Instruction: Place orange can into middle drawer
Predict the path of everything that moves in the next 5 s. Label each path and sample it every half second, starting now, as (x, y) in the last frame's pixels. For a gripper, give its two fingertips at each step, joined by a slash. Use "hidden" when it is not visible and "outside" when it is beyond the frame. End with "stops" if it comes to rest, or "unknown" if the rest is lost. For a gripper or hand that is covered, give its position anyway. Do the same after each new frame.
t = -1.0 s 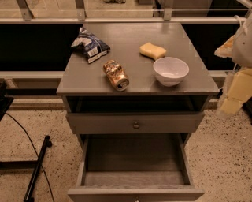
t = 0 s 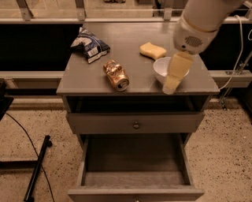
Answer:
orange can: (116, 75) (116, 75) (116, 75) (116, 75) (116, 75) (116, 76) (115, 77) (114, 81) (112, 91) (113, 106) (114, 109)
robot gripper: (167, 93)/(175, 41) (142, 83)/(153, 41) (123, 77)/(139, 45) (115, 79)/(133, 53) (106, 81)/(127, 61) (101, 83)/(121, 68) (103, 85)/(116, 73) (104, 90)/(115, 76) (102, 101)/(111, 86) (105, 120)/(112, 101) (107, 123)/(113, 104)

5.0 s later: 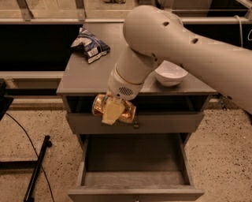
orange can: (114, 109) (125, 119) (136, 133) (136, 134) (144, 146) (153, 158) (155, 163) (153, 165) (149, 170) stops
robot gripper: (107, 123)/(113, 104) (120, 133)/(124, 114) (133, 146)/(136, 129) (133, 147)/(135, 129) (142, 158)/(140, 139) (151, 170)/(145, 149) (154, 174)/(146, 153) (151, 176)/(145, 155) (148, 180)/(142, 160) stops

